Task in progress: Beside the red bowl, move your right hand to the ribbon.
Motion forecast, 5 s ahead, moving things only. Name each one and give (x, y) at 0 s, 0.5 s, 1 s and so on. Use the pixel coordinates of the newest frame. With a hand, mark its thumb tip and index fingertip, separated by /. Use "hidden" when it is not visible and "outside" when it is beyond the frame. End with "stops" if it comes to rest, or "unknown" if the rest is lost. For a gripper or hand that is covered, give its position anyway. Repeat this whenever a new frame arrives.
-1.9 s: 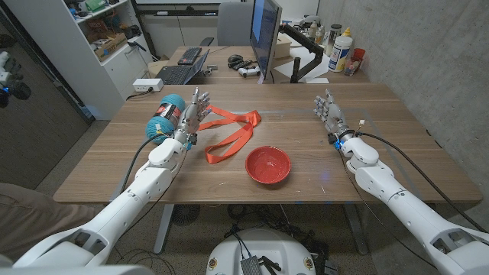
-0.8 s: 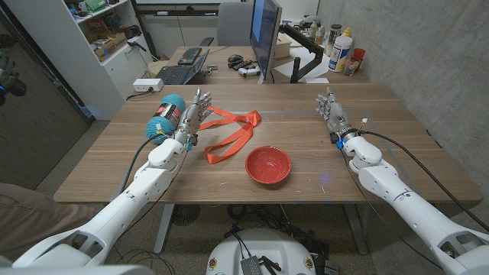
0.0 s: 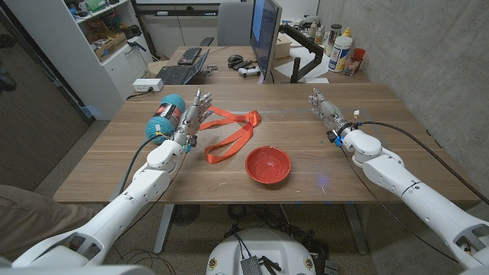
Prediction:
left hand: (199, 89)/(210, 94) (198, 90)/(209, 95) (197, 91)/(207, 94) (196, 91)/(206, 94) (196, 90)/(205, 93) (197, 89)/(205, 92) (197, 88)/(206, 92) (194, 87)/(203, 90) (190, 85)/(200, 89) (188, 84)/(198, 88) (186, 83)/(197, 87)
right hand: (314, 89)/(309, 97) (306, 89)/(305, 97) (303, 89)/(305, 97) (300, 89)/(304, 95) (296, 90)/(302, 93) (294, 92)/(302, 91) (291, 96)/(302, 90) (287, 97)/(301, 86) (283, 98)/(297, 84) (280, 100)/(293, 85) (276, 103)/(288, 87)

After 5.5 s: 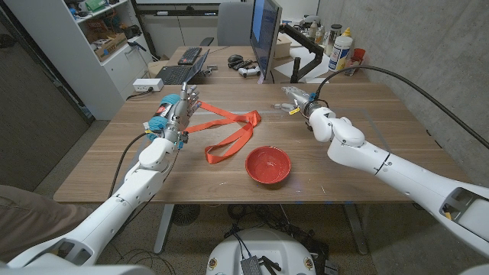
right hand: (272, 106)/(283, 89) (267, 108)/(278, 89) (263, 110)/(273, 90) (259, 112)/(268, 93) (256, 114)/(263, 95) (253, 114)/(259, 95) (250, 115)/(256, 96) (248, 116)/(253, 97) (247, 117)/(251, 98) (246, 118)/(250, 100) (246, 120)/(250, 102)

